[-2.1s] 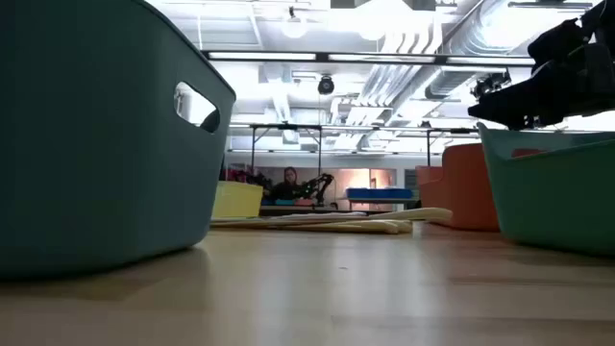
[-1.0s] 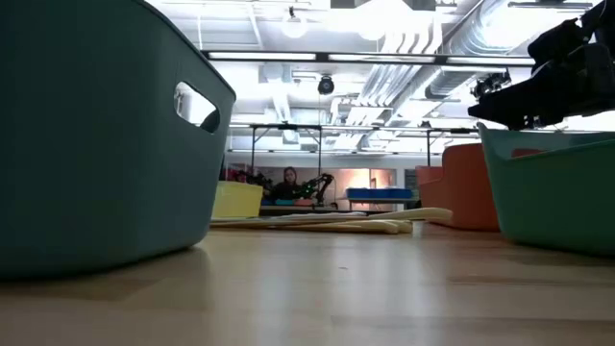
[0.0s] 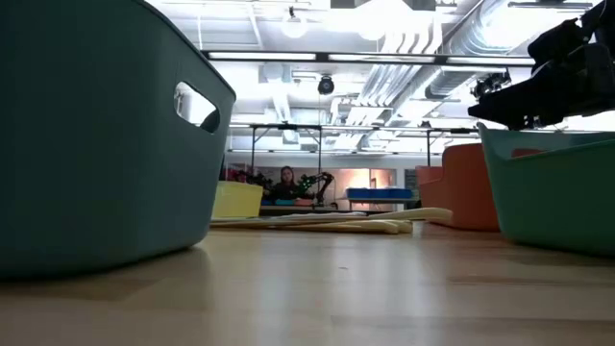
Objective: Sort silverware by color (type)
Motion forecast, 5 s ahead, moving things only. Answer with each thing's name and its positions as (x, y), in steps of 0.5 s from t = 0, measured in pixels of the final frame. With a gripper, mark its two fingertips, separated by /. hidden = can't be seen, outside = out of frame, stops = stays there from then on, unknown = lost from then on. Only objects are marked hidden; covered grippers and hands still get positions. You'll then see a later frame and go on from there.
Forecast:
robot's left gripper: (155, 63)/(142, 53) (155, 62)/(142, 53) (167, 75)/(160, 68) (156, 63)/(144, 54) (156, 63)/(144, 54) (156, 63)/(145, 54) (156, 63)/(145, 54) (156, 63)/(144, 54) (156, 63)/(144, 54) (156, 62)/(145, 53) (158, 45)/(147, 33)
robot's right gripper: (479, 104)/(468, 112) (479, 104)/(468, 112) (479, 104)/(468, 112) (479, 104)/(468, 112) (479, 104)/(468, 112) (479, 104)/(468, 112) (479, 104)/(468, 112) (479, 104)/(468, 112) (479, 104)/(468, 112) (476, 61)/(466, 80) outside/(483, 15)

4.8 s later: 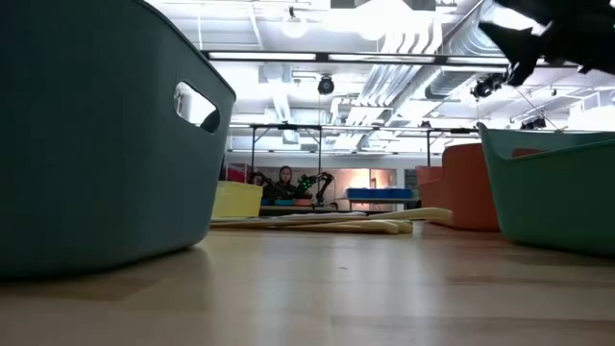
robot's left gripper: (156, 63)/(144, 52) (155, 8)/outside (180, 14)/(176, 1) (183, 13)/(179, 0) (183, 13)/(179, 1) (183, 14)/(179, 2) stops
robot's right gripper: outside/(481, 19) outside (410, 9)/(408, 26) (360, 117)/(365, 123) (334, 192)/(338, 191) (322, 206)/(326, 204) (320, 203)/(322, 202) (313, 217)/(316, 215) (313, 213)/(316, 212) (318, 219)/(319, 217) (321, 210)/(321, 209)

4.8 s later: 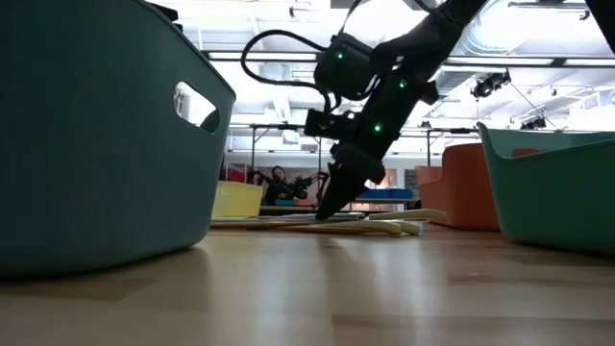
thin metal knife: (309, 220) (309, 220) (309, 220) (309, 220) (311, 220) (314, 218) (319, 206) (326, 180) (326, 140) (303, 92) (281, 54)
robot's left gripper: (183, 16)/(179, 4) (185, 21)/(181, 9) (186, 22)/(182, 11) (186, 22)/(182, 11) (186, 22)/(182, 11) (186, 22)/(182, 11) (186, 22)/(182, 11) (186, 22)/(182, 11) (186, 26)/(182, 15) (202, 39)/(201, 29) (237, 31)/(238, 15)
robot's right gripper: (318, 216)/(318, 213) (321, 211)/(321, 209) (330, 215)/(330, 213) (335, 225)/(335, 223) (342, 231)/(341, 230) (345, 233)/(345, 232) (349, 225)/(349, 225) (346, 175)/(346, 175) (350, 160)/(350, 160) (307, 96)/(307, 96) (296, 62)/(296, 62)

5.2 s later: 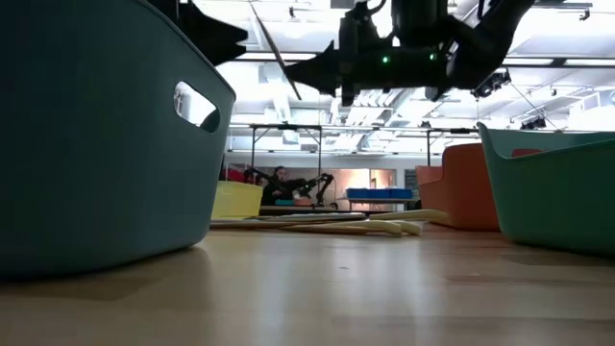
thin metal knife: (275, 50) (271, 47) (269, 49) (268, 51) (259, 55) (234, 58) (219, 60) (218, 69) (218, 78) (216, 96) (214, 126)
robot's left gripper: (249, 38)/(251, 24) (259, 35)/(259, 17) (279, 31)/(278, 14) (273, 23)/(273, 18) (269, 30)/(269, 30) (236, 38)/(236, 37) (227, 48)/(227, 48) (227, 61)/(227, 61) (197, 136)/(197, 136) (178, 189)/(178, 190) (173, 200)/(173, 201)
robot's right gripper: (286, 70)/(286, 70) (279, 67)/(279, 67) (277, 69)/(277, 69) (278, 72)/(278, 72) (285, 81)/(288, 84) (346, 108)/(349, 110) (371, 48)/(371, 57) stops

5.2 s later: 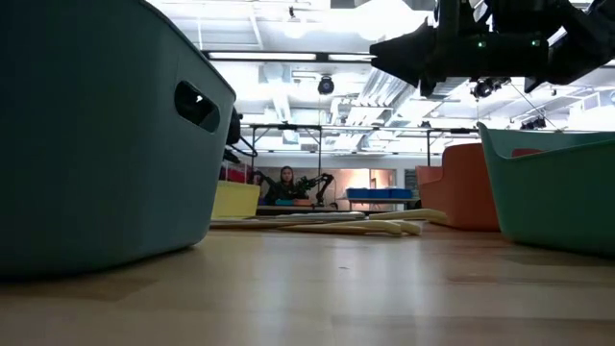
robot's left gripper: (174, 199)/(173, 200) (172, 191)/(169, 195) (220, 104)/(223, 104) (233, 45)/(230, 34) (225, 36)/(220, 26) stops
robot's right gripper: (370, 50)/(371, 60) (370, 51)/(371, 60) (370, 50)/(371, 59) (370, 50)/(371, 59) (370, 51)/(371, 60) (359, 49)/(360, 60) (378, 142)/(377, 145) (399, 197)/(396, 195) (407, 211)/(400, 206) (407, 236)/(400, 229) (405, 236)/(402, 233)

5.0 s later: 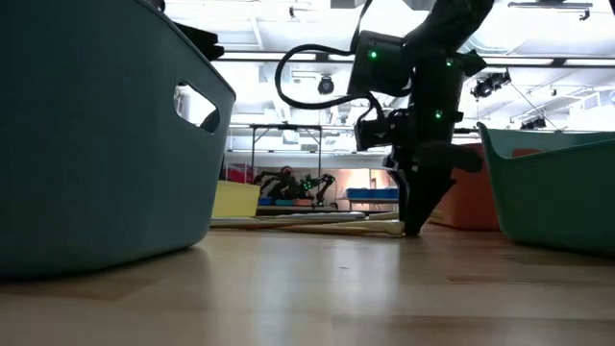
pale yellow plastic knife: (373, 227) (371, 226) (378, 217) (386, 191) (396, 150) (378, 112) (316, 70) (298, 41) (295, 32) (282, 39) (276, 49)
slender metal utensil: (256, 225) (241, 236) stops
robot's left gripper: (225, 37)/(219, 26) (225, 37)/(219, 26) (225, 37)/(219, 26) (225, 37)/(219, 26) (225, 37)/(219, 26) (225, 40)/(219, 29) (233, 31)/(228, 19) (246, 33)/(241, 21) (249, 26)/(245, 14) (275, 28)/(272, 15) (288, 32)/(286, 21)
robot's right gripper: (405, 236)/(402, 233) (404, 235)/(402, 233) (421, 222)/(418, 220) (423, 194)/(420, 193) (429, 139)/(427, 139) (419, 143)/(418, 143) (321, 82)/(322, 84) (302, 58)/(303, 60) (302, 62)/(304, 64) (283, 69)/(284, 72) (283, 76)/(284, 78)

